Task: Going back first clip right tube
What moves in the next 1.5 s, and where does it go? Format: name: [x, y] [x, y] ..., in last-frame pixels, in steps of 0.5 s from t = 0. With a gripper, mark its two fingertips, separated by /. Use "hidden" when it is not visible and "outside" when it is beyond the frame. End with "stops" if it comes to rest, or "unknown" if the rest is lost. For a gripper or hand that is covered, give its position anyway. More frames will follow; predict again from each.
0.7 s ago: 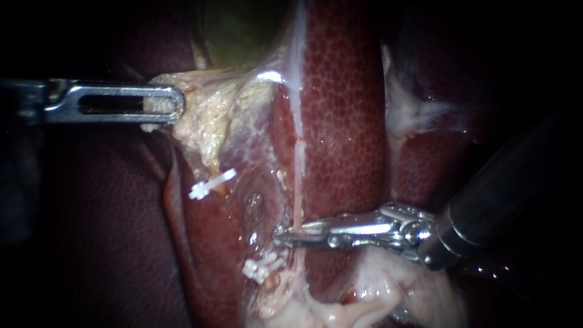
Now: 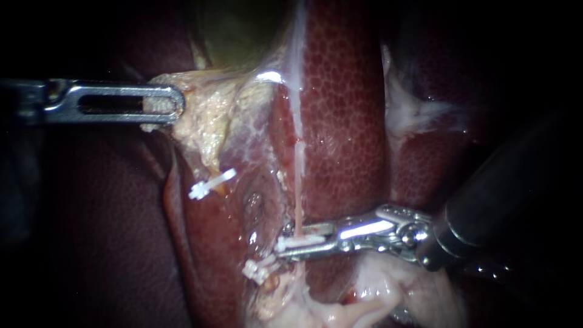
right gripper: [283, 229]/[279, 255] [305, 224]/[304, 261] [344, 192]/[348, 241] [365, 167]/[371, 222]

